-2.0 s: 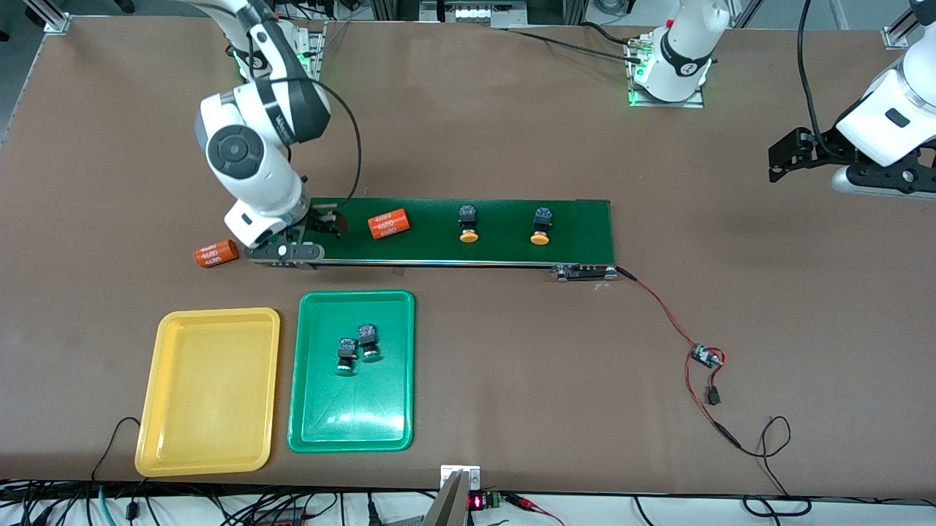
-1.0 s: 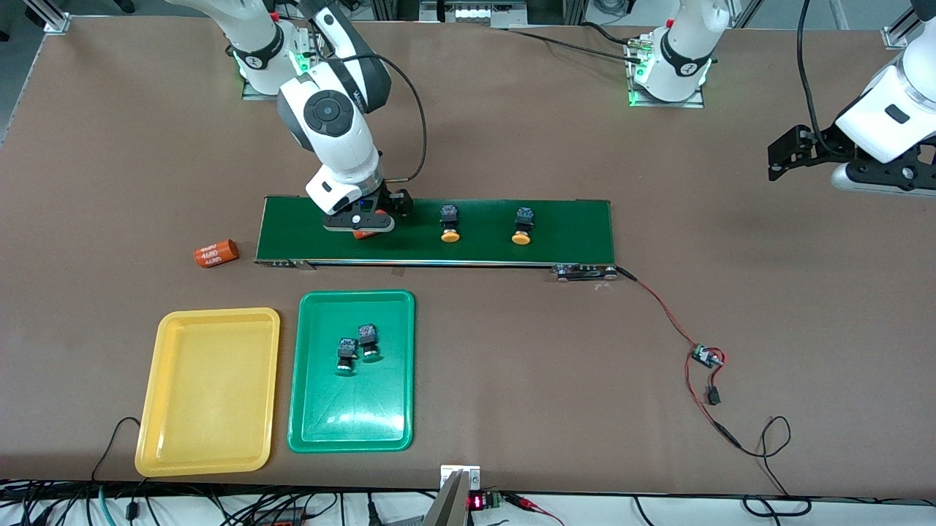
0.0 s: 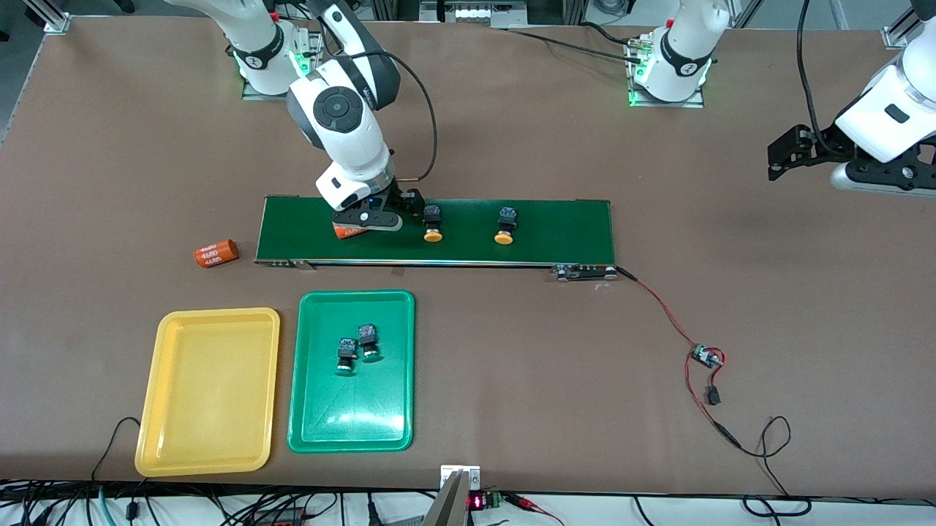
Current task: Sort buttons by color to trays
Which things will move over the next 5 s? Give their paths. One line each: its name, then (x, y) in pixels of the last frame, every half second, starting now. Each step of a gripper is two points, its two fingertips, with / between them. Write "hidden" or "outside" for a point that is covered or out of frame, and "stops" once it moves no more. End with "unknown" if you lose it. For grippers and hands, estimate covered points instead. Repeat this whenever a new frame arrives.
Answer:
yellow push button with black body: (433, 224) (424, 224) (417, 224) (410, 224) (410, 228) (352, 257) (286, 288) (212, 319) (213, 330) (213, 341) (215, 345)
yellow push button with black body: (506, 225) (497, 225) (488, 225) (480, 225) (471, 225) (462, 225) (454, 225) (444, 225) (436, 225) (427, 225) (419, 224)
orange cylinder: (352, 224) (344, 224) (335, 224) (327, 222) (317, 222) (310, 222) (302, 222) (292, 222) (284, 221) (275, 221) (267, 221)
robot's right gripper: (372, 216)/(412, 219) (382, 216)/(421, 219) (385, 218)/(424, 222) (397, 224)/(427, 227) (402, 231)/(419, 233) (354, 260)/(371, 261) (272, 292)/(291, 292) (201, 323)/(221, 321) (194, 335)/(213, 333) (187, 337)/(214, 334) (180, 336)/(224, 332)

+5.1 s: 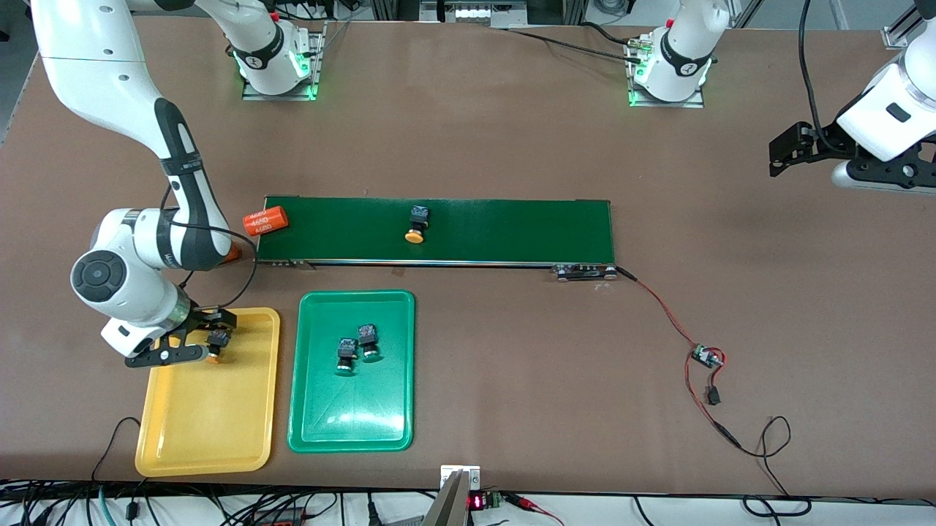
yellow push button with black body: (417, 224) (409, 224) (400, 224) (392, 224) (384, 224) (375, 224) (365, 228) (335, 249) (274, 285) (225, 321) (234, 339)
orange cylinder: (265, 221) (252, 223) (251, 256) (256, 274) stops
robot's right gripper: (185, 335)/(229, 330) (221, 298)/(262, 299) (261, 255)/(302, 261) (331, 235)/(371, 243) (350, 225)/(390, 230) (348, 225)/(386, 231) (357, 232)/(371, 235) (329, 257)/(343, 258) (263, 294)/(279, 294) (214, 329)/(230, 328) (226, 349)/(241, 348)

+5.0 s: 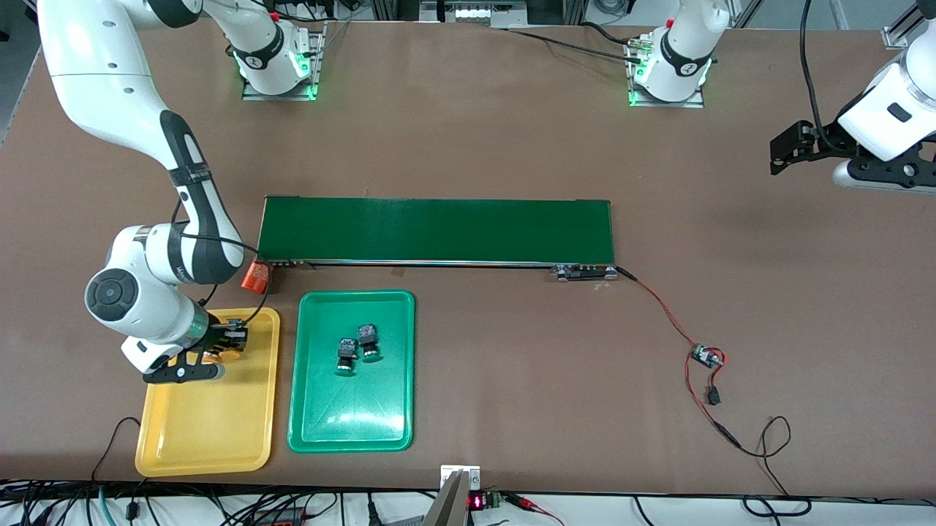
robot's right gripper: (226, 349)/(240, 348) (232, 354)/(248, 353) (222, 355)/(257, 353) (217, 357)/(258, 355) (192, 344)/(236, 342) (119, 299)/(171, 299) (40, 235)/(100, 240) (51, 185)/(110, 189) (53, 176)/(112, 180) (81, 183)/(138, 184) (94, 190)/(150, 190)

